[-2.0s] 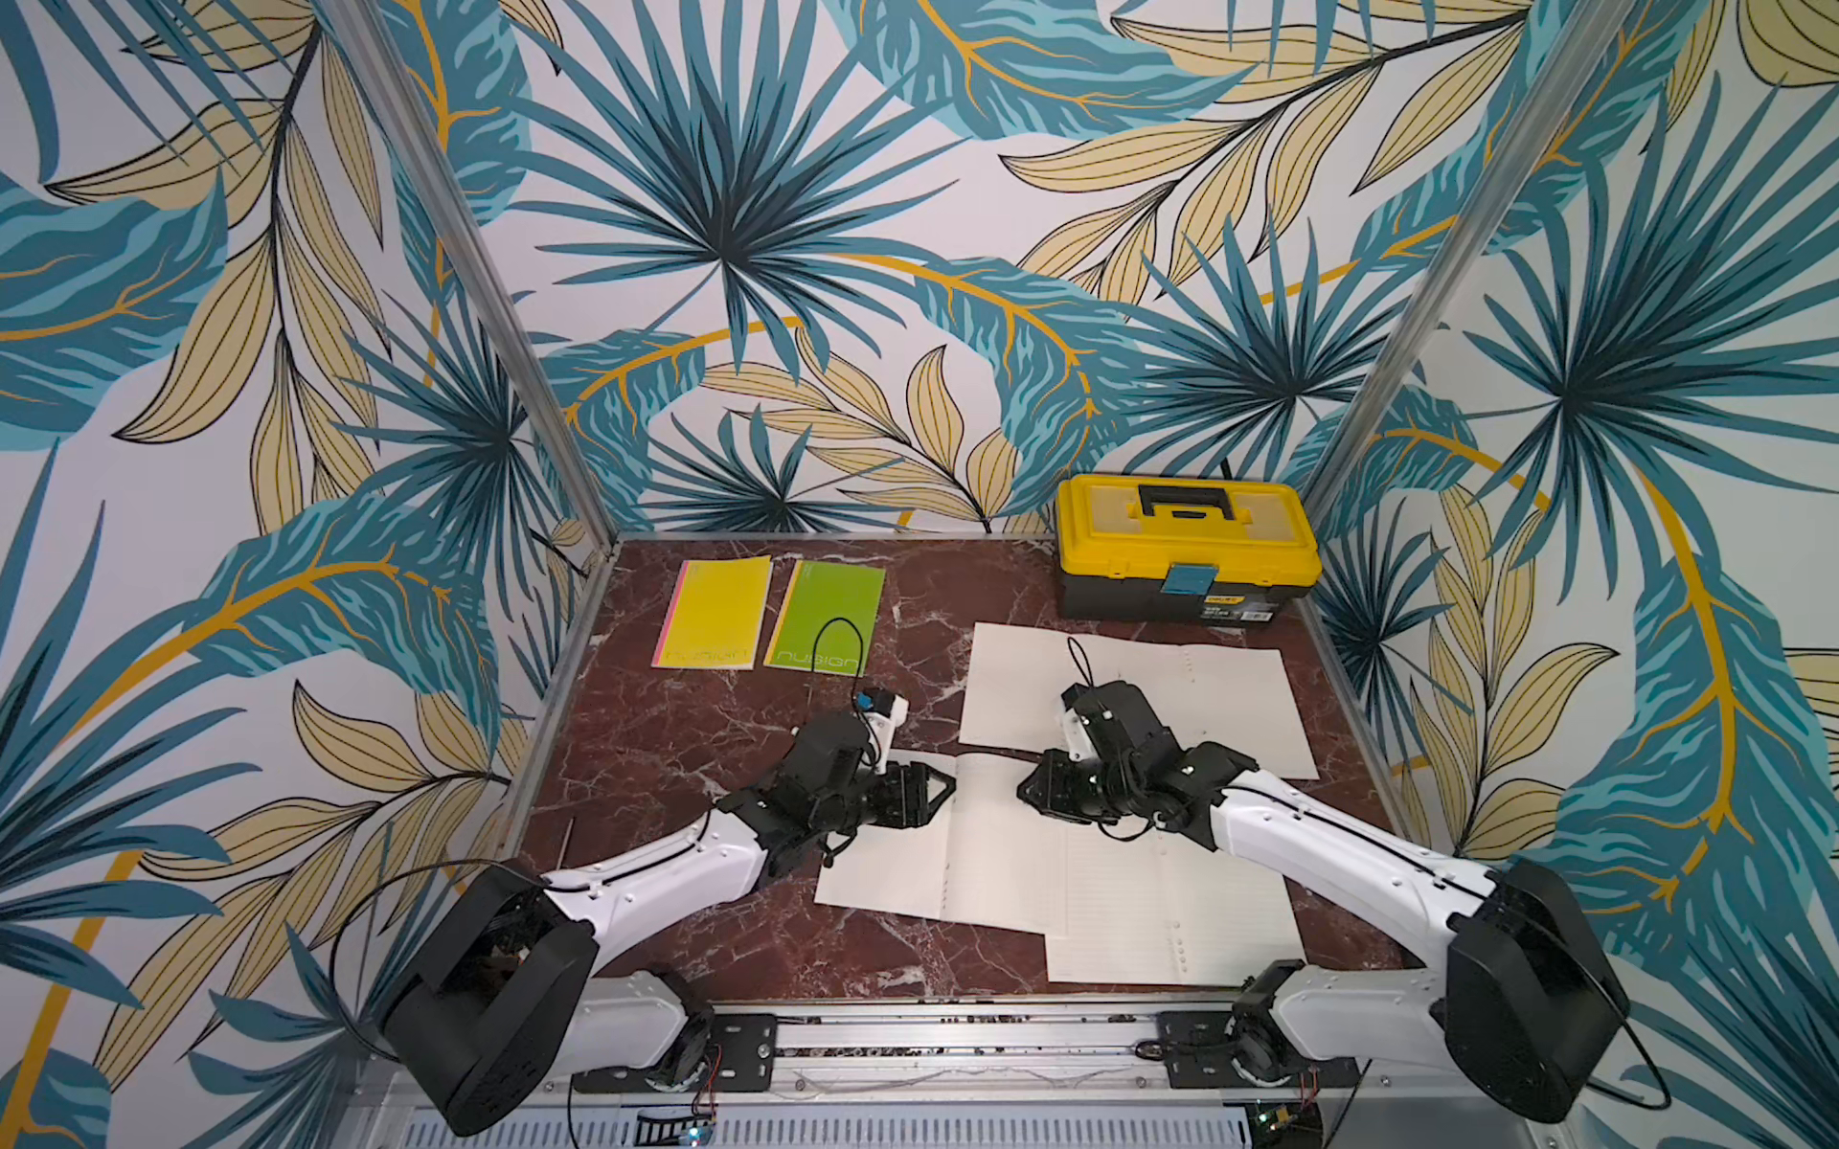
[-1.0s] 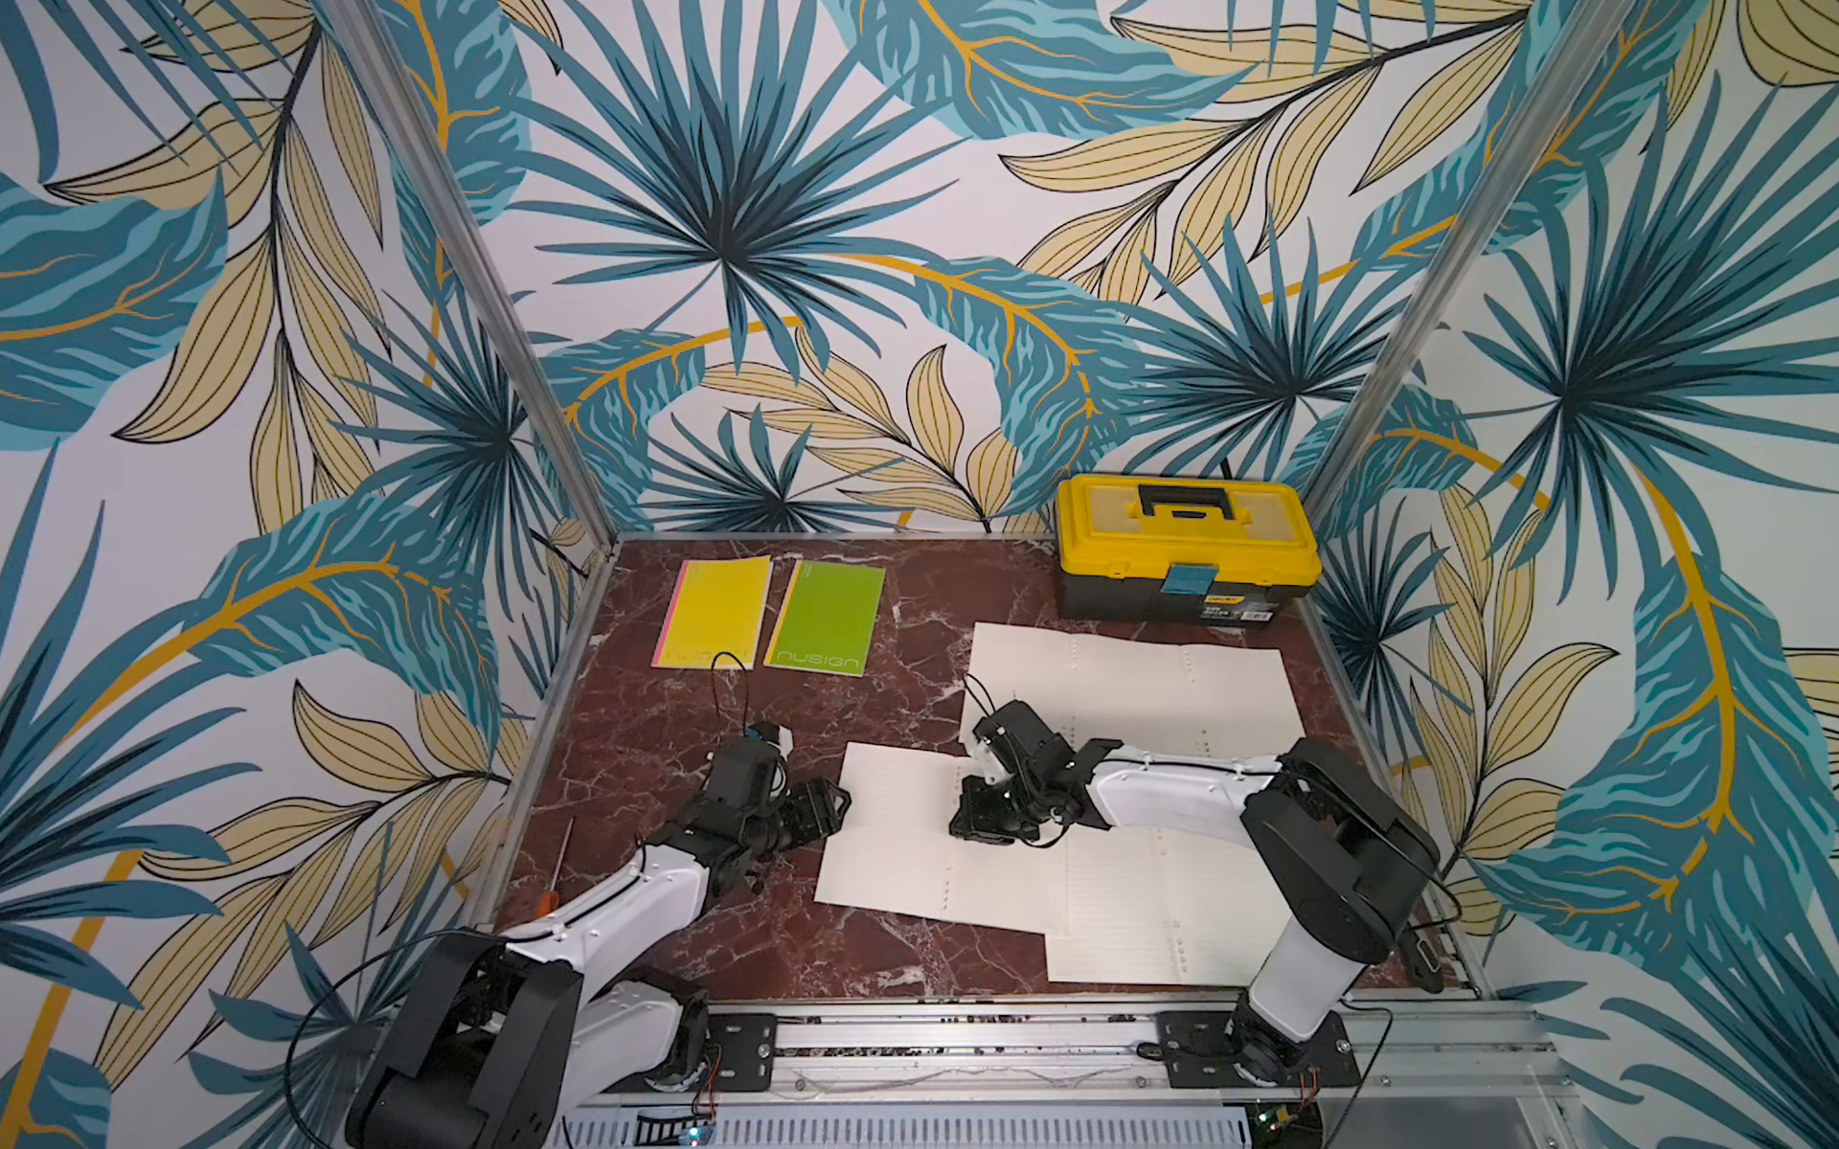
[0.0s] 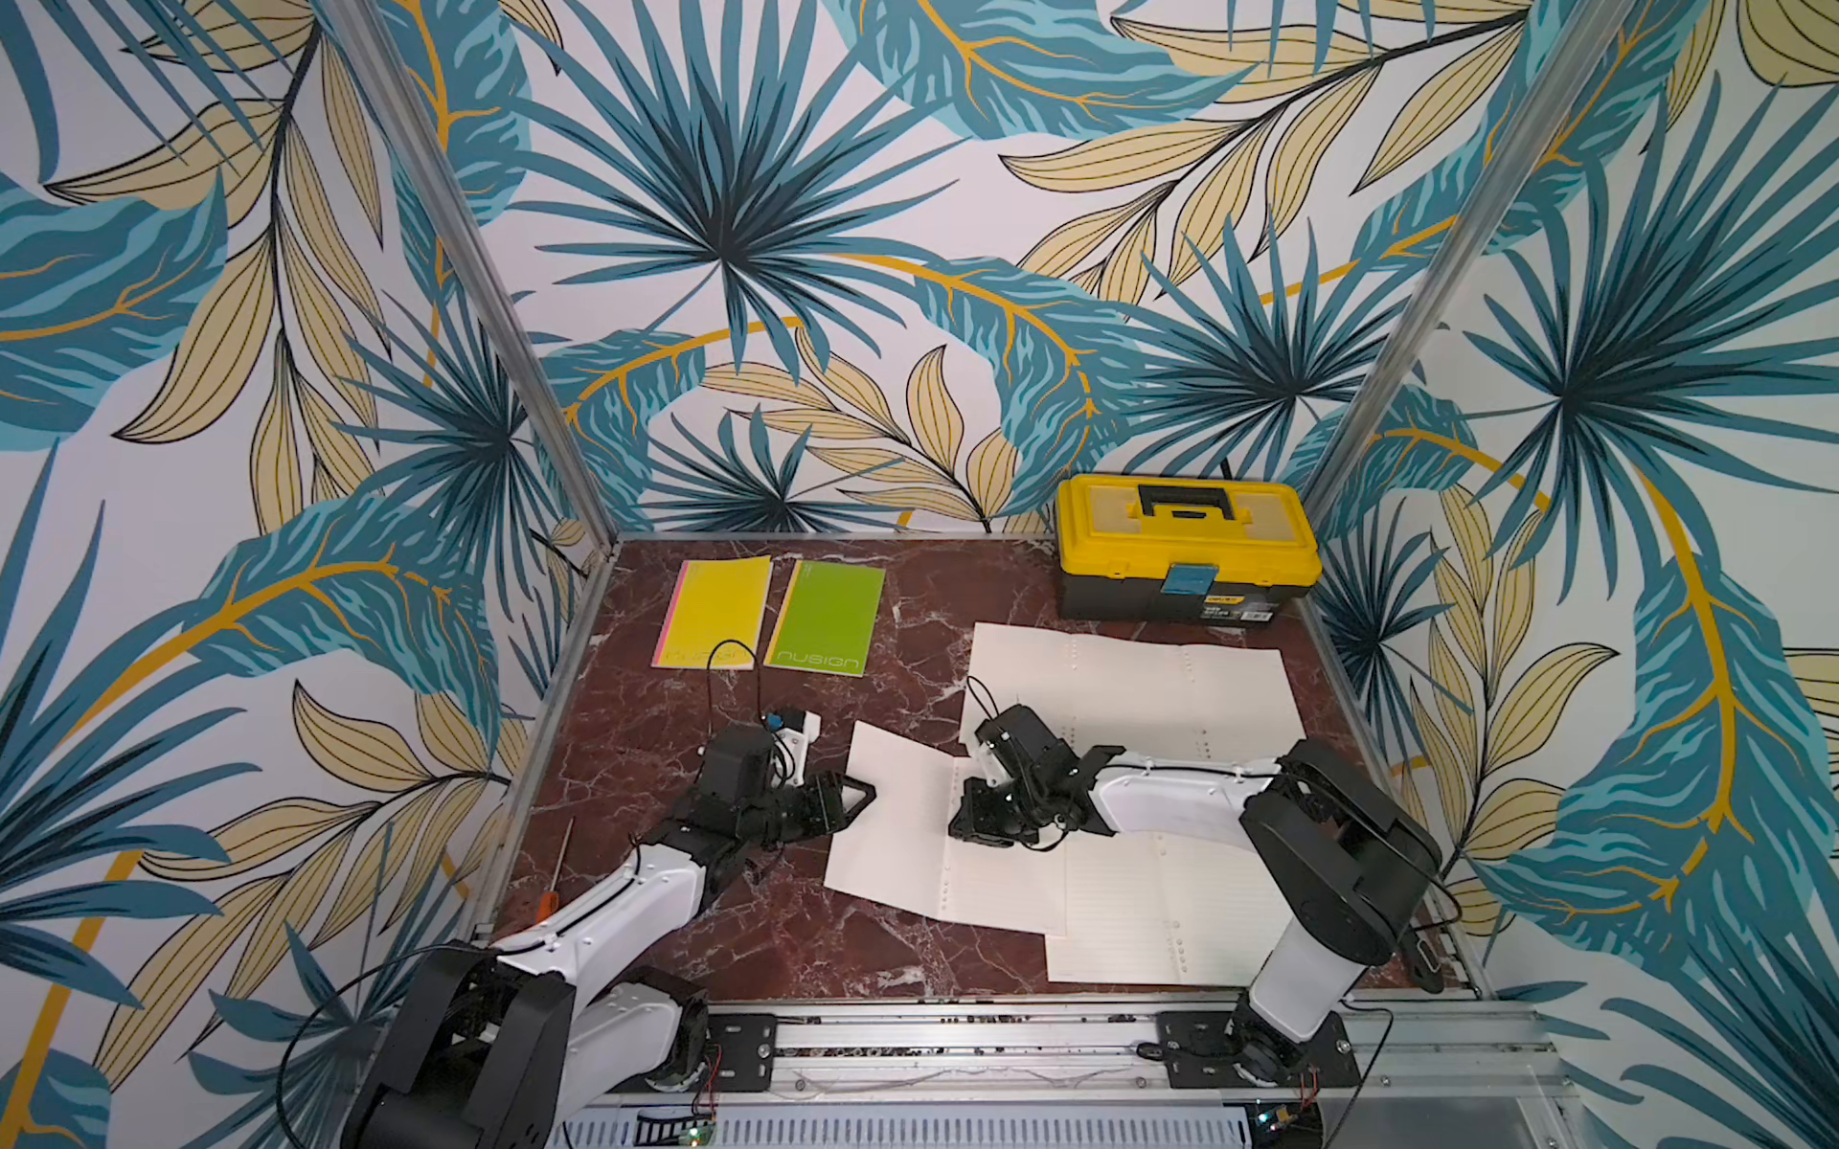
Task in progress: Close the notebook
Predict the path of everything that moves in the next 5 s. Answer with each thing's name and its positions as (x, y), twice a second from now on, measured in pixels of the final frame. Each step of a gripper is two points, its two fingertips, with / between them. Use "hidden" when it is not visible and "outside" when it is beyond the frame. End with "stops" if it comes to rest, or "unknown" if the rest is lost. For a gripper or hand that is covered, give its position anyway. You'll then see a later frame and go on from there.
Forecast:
yellow notebook: (948, 833) (955, 830) (964, 827) (989, 830) (995, 835) (997, 836) (1003, 842) (1000, 842) (960, 840) (919, 838) (874, 832)
robot's left gripper: (854, 797)/(873, 792) (863, 785)/(881, 781) (890, 778)/(908, 775) (951, 786)/(972, 789) (1002, 799)/(1024, 803) (996, 803)/(1020, 806) (964, 814)/(991, 815) (945, 813)/(974, 813) (923, 817)/(954, 817) (863, 817)/(894, 812) (835, 822)/(867, 816)
robot's right gripper: (950, 831)/(955, 832) (962, 817)/(969, 818) (1034, 815)/(1050, 819) (1060, 826)/(1078, 832) (1077, 812)/(1102, 822) (1074, 821)/(1101, 832) (1063, 829)/(1092, 841) (1052, 842)/(1071, 851) (1028, 846)/(1038, 850) (968, 837)/(977, 839) (921, 823)/(929, 825)

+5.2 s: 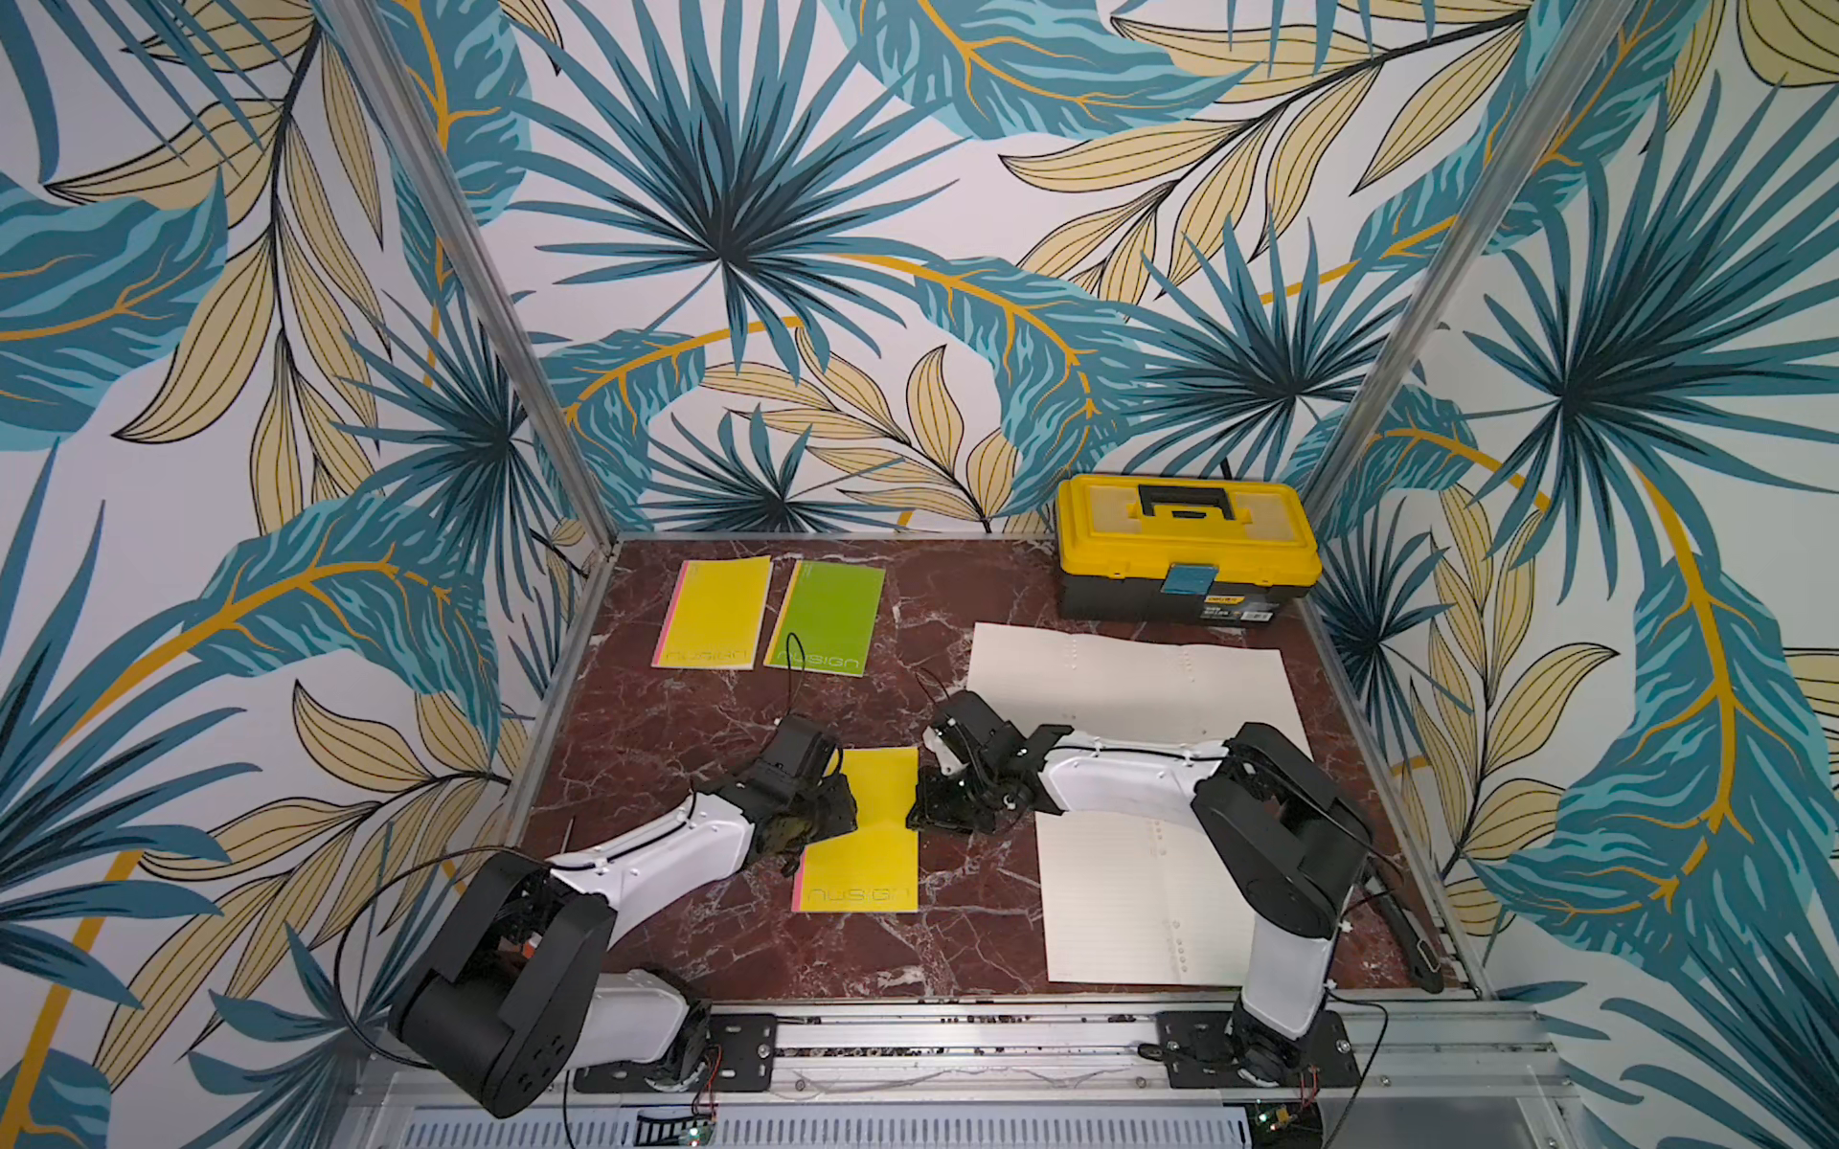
yellow notebook: (859, 830) (826, 818) (813, 813) (809, 813) (792, 805) (768, 786) (751, 774) (738, 773) (708, 775) (696, 774) (690, 773)
robot's left gripper: (822, 817)/(853, 808) (788, 803)/(818, 789) (761, 788)/(789, 771) (760, 785)/(788, 768) (764, 794)/(792, 777) (761, 763)/(788, 746) (745, 770)/(773, 753) (724, 774)/(752, 755) (715, 768)/(742, 749) stops
robot's right gripper: (907, 822)/(915, 824) (873, 816)/(881, 817) (862, 810)/(873, 811) (863, 817)/(875, 818) (839, 826)/(850, 826) (814, 809)/(824, 810) (803, 776)/(814, 777) (787, 768)/(798, 769) (753, 772)/(765, 774) (737, 765)/(749, 768) (752, 768)/(764, 769)

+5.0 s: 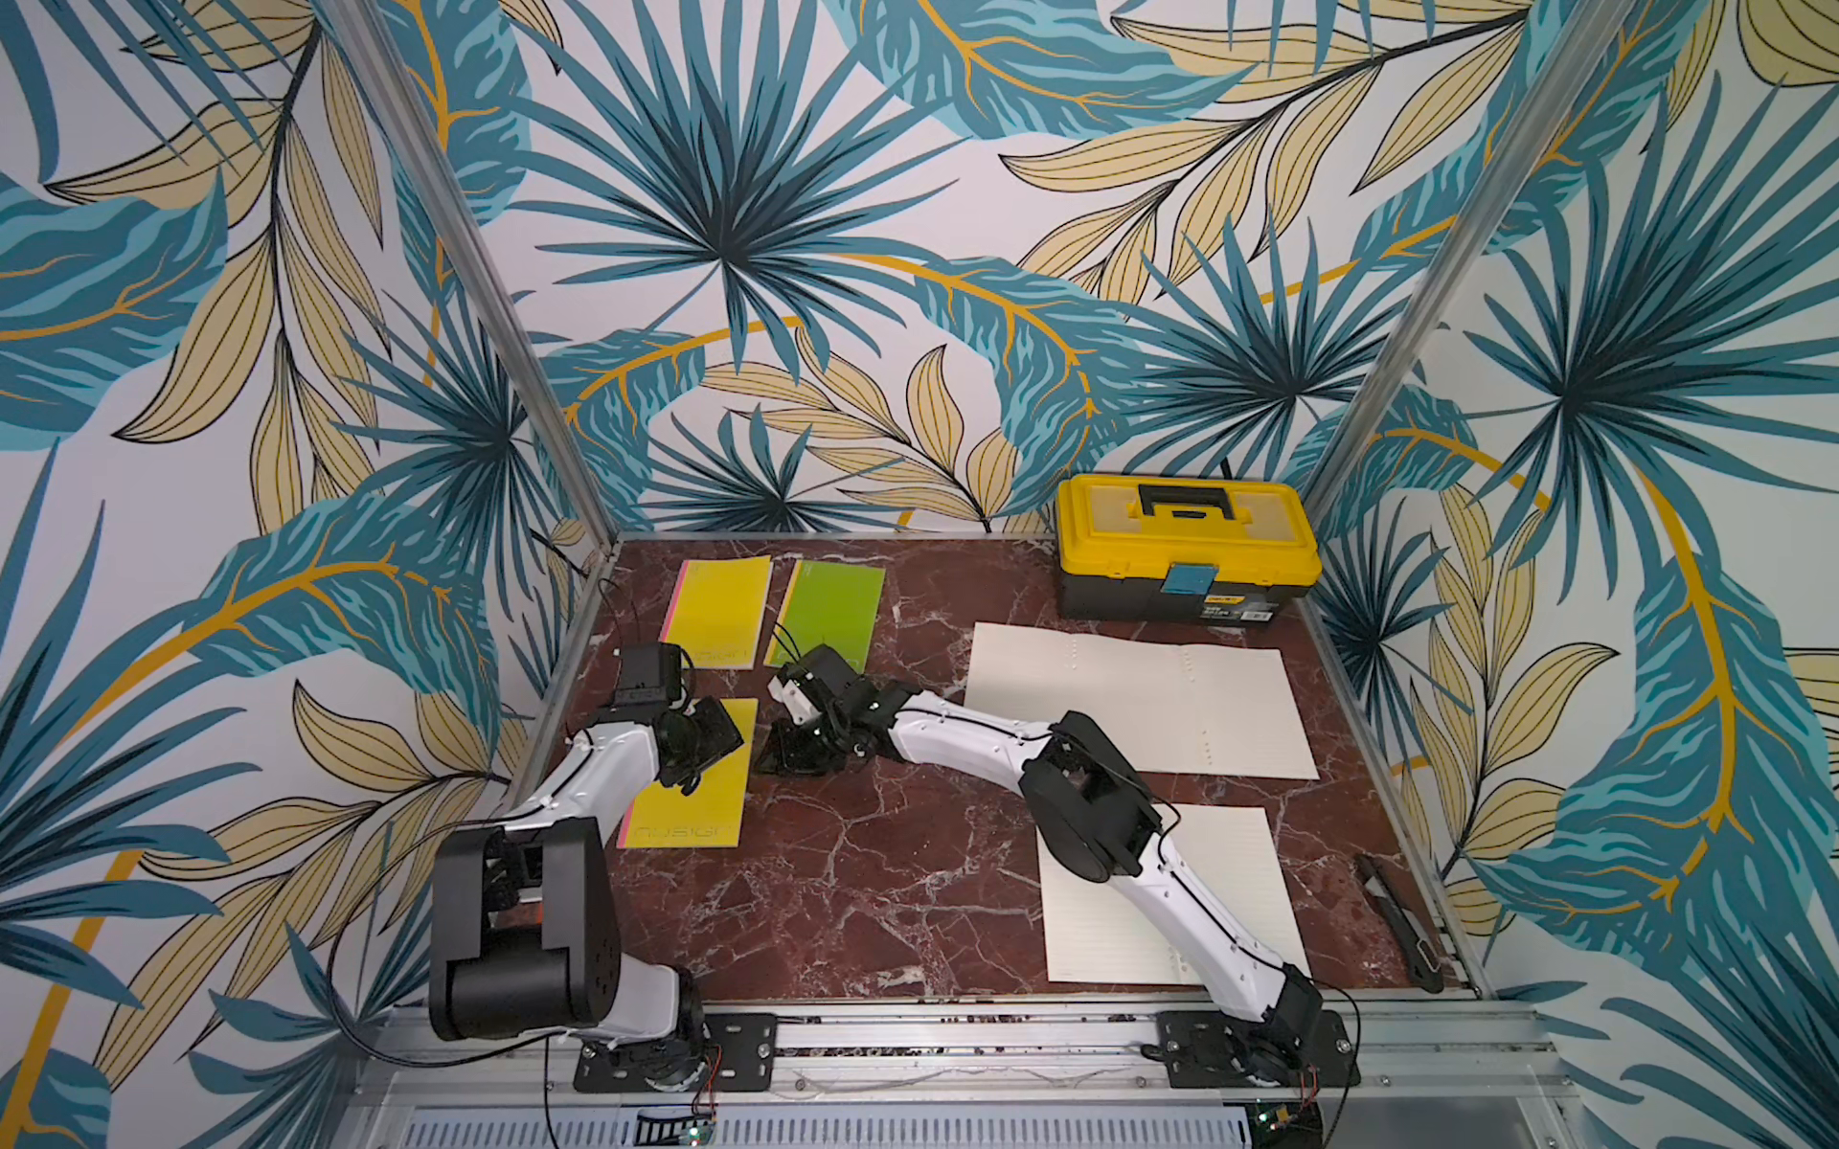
orange notebook: (1072, 695) (1072, 695) (1072, 695) (1072, 695) (1072, 695) (1072, 695) (1072, 695) (1072, 695) (1069, 696) (1053, 701) (1020, 706)
robot's left gripper: (706, 754)/(736, 733) (711, 736)/(744, 713) (751, 699)/(798, 678) (779, 663)/(842, 646) (854, 638)/(911, 627) (934, 650)/(978, 641) (962, 659)/(998, 649) (969, 655)/(1003, 646) (958, 673)/(994, 664) (943, 687)/(978, 678) (899, 707)/(935, 695)
robot's right gripper: (754, 768)/(766, 768) (827, 722)/(840, 722) (909, 716)/(921, 717) (955, 693)/(967, 695) (1030, 699)/(1044, 703) (1073, 709)/(1084, 715) (1069, 704)/(1078, 709) (1068, 688)/(1075, 692) (1065, 690)/(1072, 695) (1044, 695)/(1051, 699) (1001, 703)/(1008, 706)

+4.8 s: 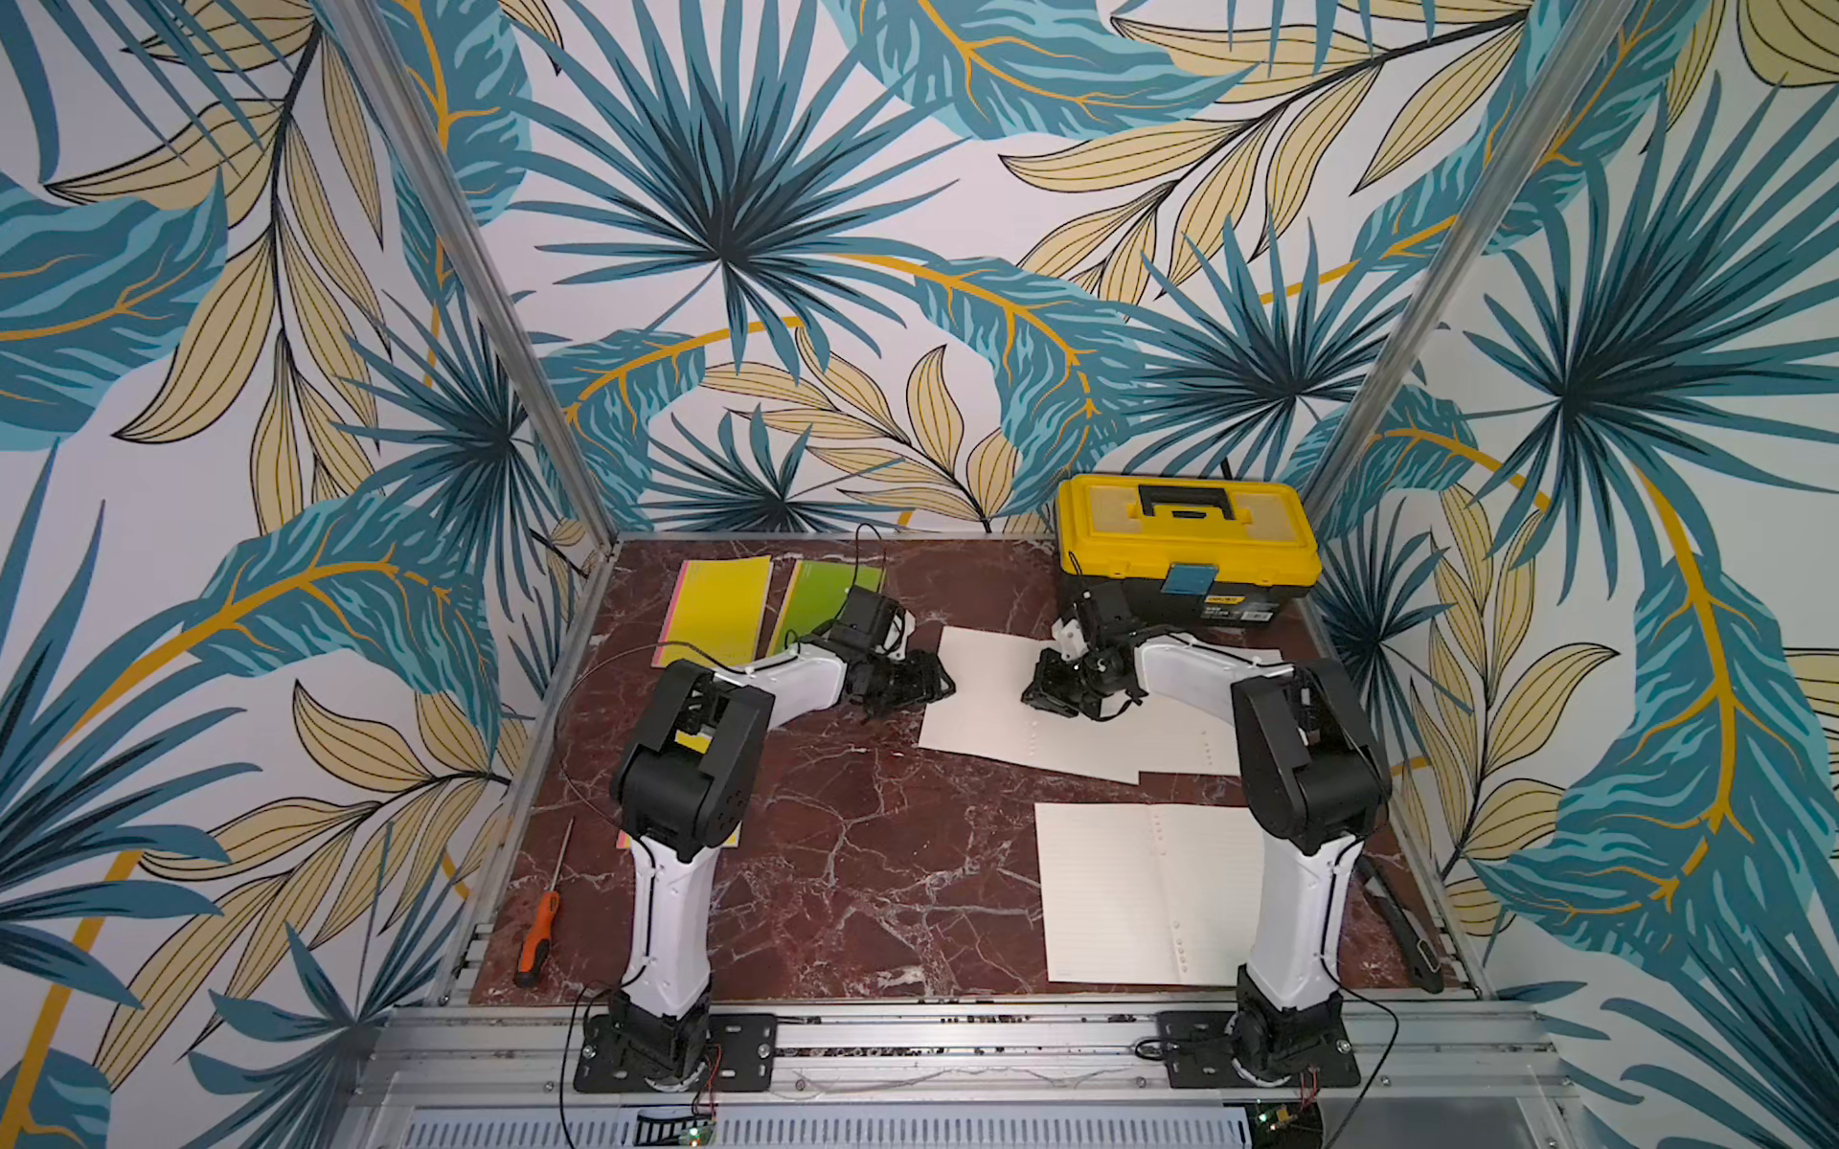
orange notebook: (1037, 704) (1000, 710) (993, 713) (988, 715) (987, 714) (986, 712) (986, 712) (994, 710) (1003, 710) stops
robot's left gripper: (918, 698)/(953, 688) (886, 724)/(923, 713) (869, 739)/(908, 727) (873, 720)/(912, 709) (873, 706)/(911, 696) (870, 693)/(907, 685) (878, 691)/(915, 684) (905, 694)/(938, 684) (925, 706)/(952, 692) (940, 703)/(961, 686) (950, 690)/(966, 672)
robot's right gripper: (1023, 698)/(1030, 702) (974, 706)/(981, 709) (957, 713)/(964, 715) (987, 695)/(995, 697) (989, 714)/(997, 716) stops

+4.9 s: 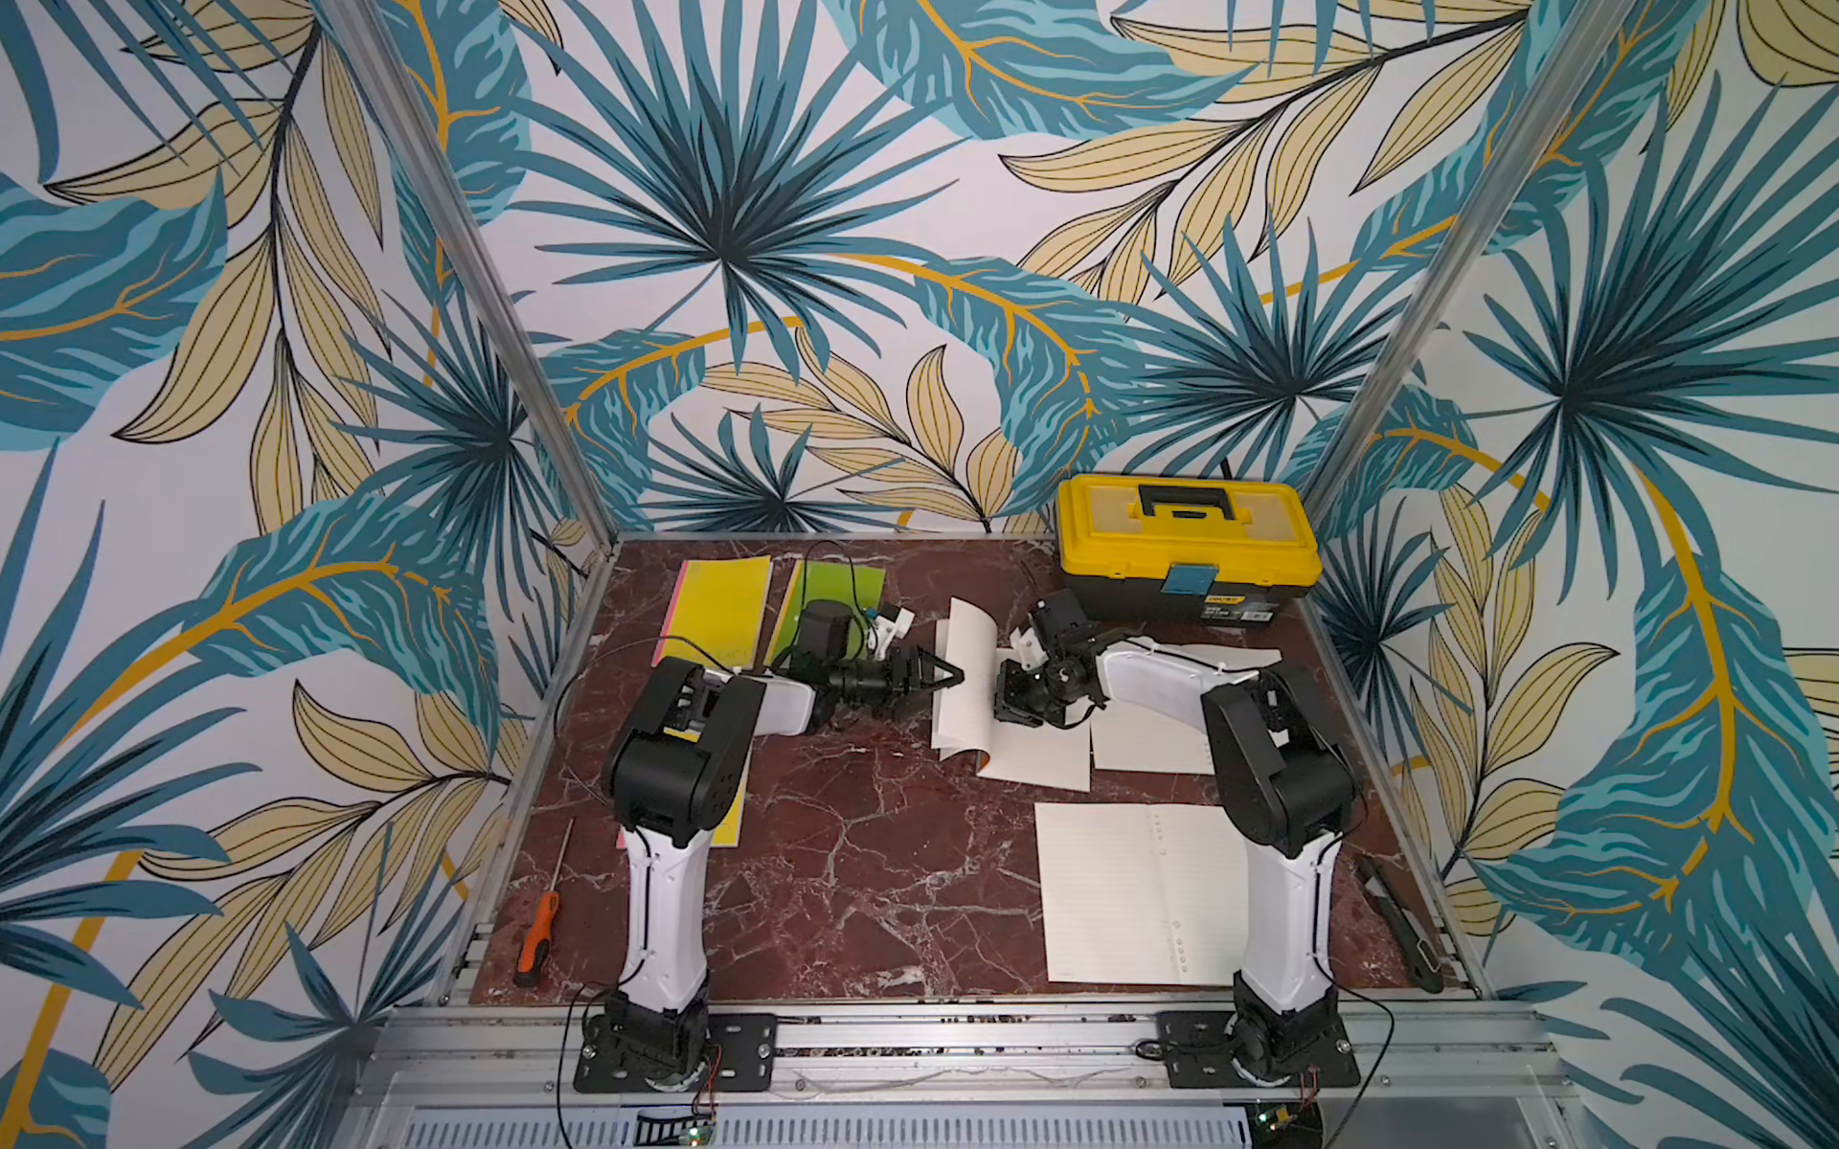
robot's left gripper: (947, 696)/(964, 677) (969, 682)/(983, 665) (994, 687)/(1012, 672) (1019, 686)/(1043, 676) (1036, 702)/(1068, 694) (1047, 692)/(1084, 692) (994, 637)/(1037, 641) (982, 705)/(1019, 704) (985, 707)/(1020, 705) (979, 718)/(1014, 716) (978, 722)/(1013, 720)
robot's right gripper: (987, 712)/(994, 715) (985, 712)/(992, 714) (992, 718)/(999, 721) (1042, 682)/(1051, 685) (1084, 692)/(1093, 697) (1092, 687)/(1102, 692) (1089, 694)/(1099, 699) (1076, 708)/(1083, 711) (1071, 728)/(1077, 731) stops

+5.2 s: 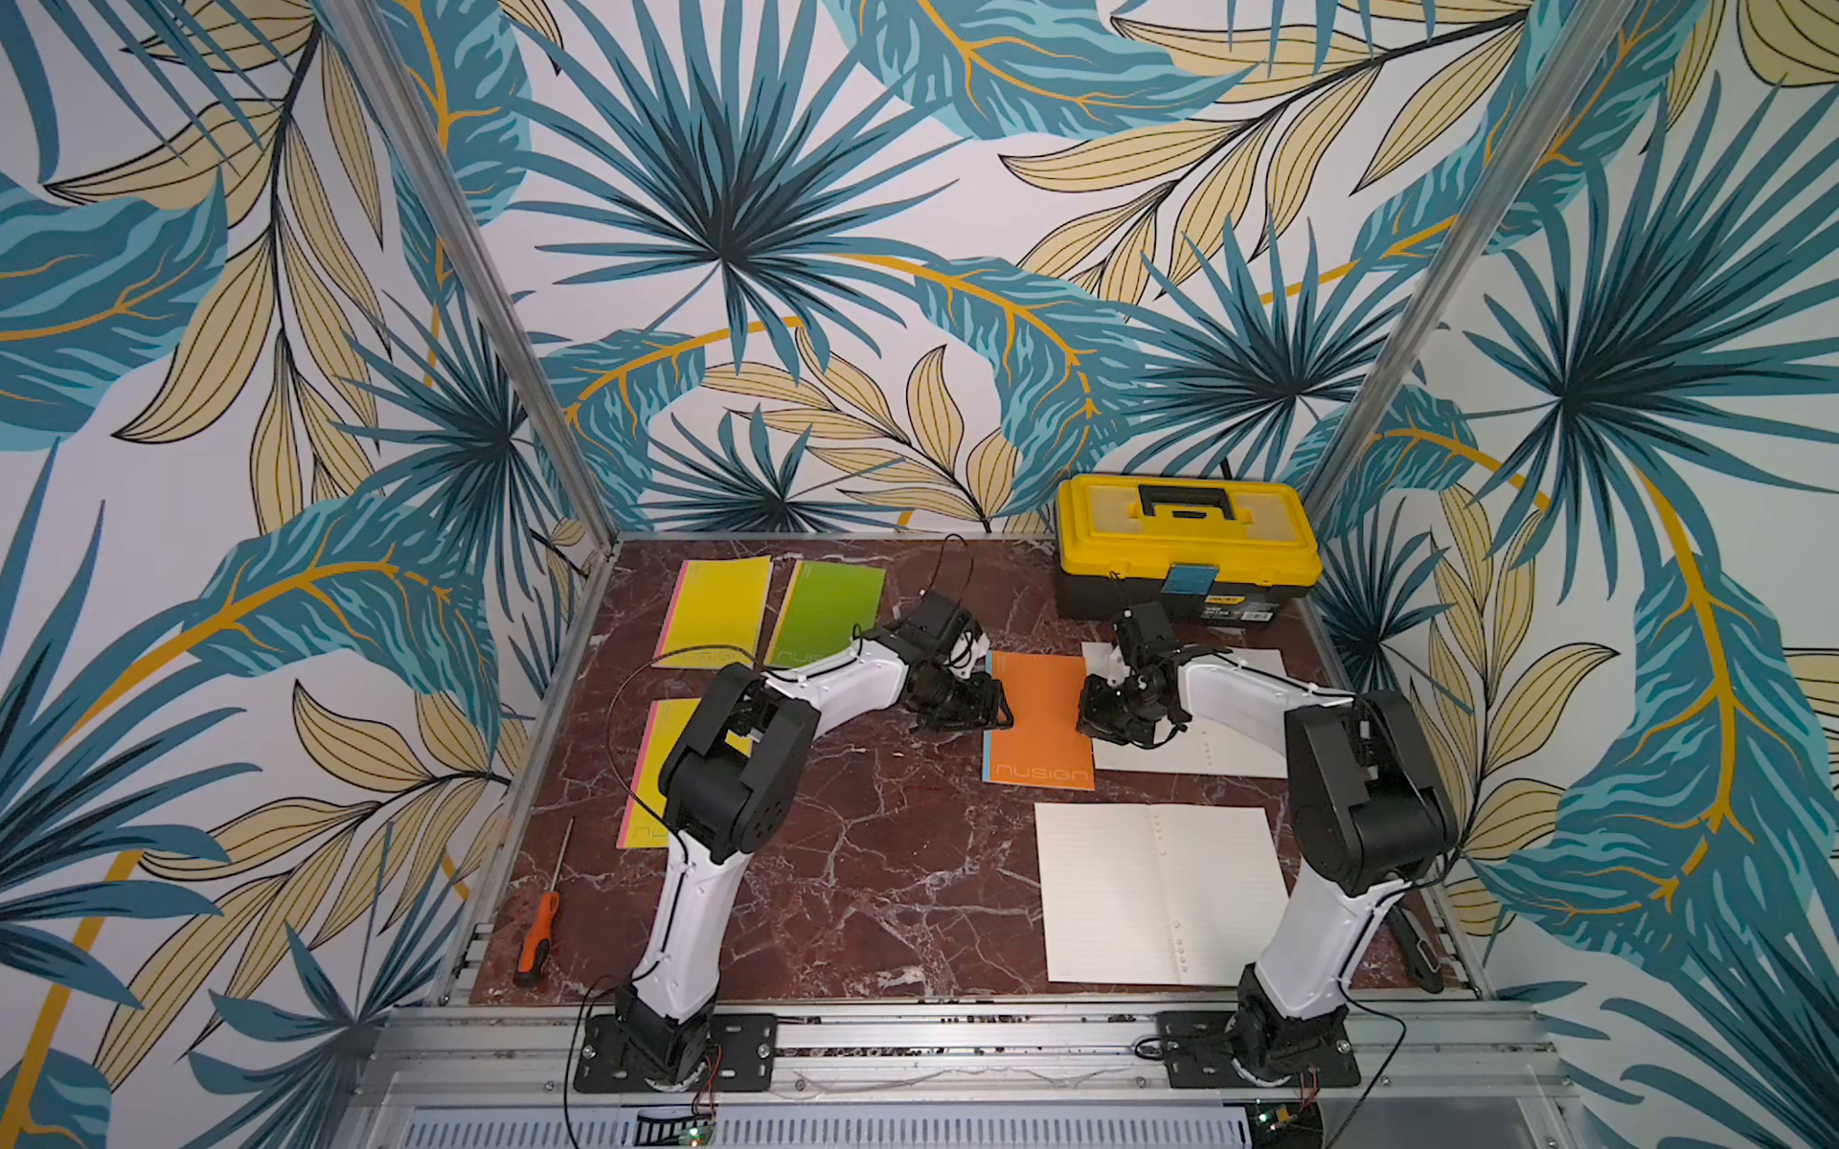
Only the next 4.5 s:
orange notebook: (1037, 718) (1037, 718) (1026, 718) (1003, 722) (963, 741) (921, 755) (880, 769) (848, 781) (824, 784) (807, 784)
robot's left gripper: (978, 726)/(1013, 723) (978, 728)/(1012, 725) (972, 728)/(1005, 726) (952, 733)/(982, 732) (910, 770)/(941, 768) (870, 790)/(901, 785) (826, 805)/(859, 797) (785, 822)/(822, 812) (769, 819)/(806, 809) (761, 799)/(799, 788)
robot's right gripper: (1079, 727)/(1087, 730) (1083, 731)/(1092, 735) (1073, 738)/(1080, 741) (1048, 740)/(1055, 742) (1007, 752)/(1015, 753) (964, 757)/(972, 757) (923, 771)/(931, 771) (892, 790)/(899, 791) (876, 791)/(883, 791) (865, 799)/(872, 799)

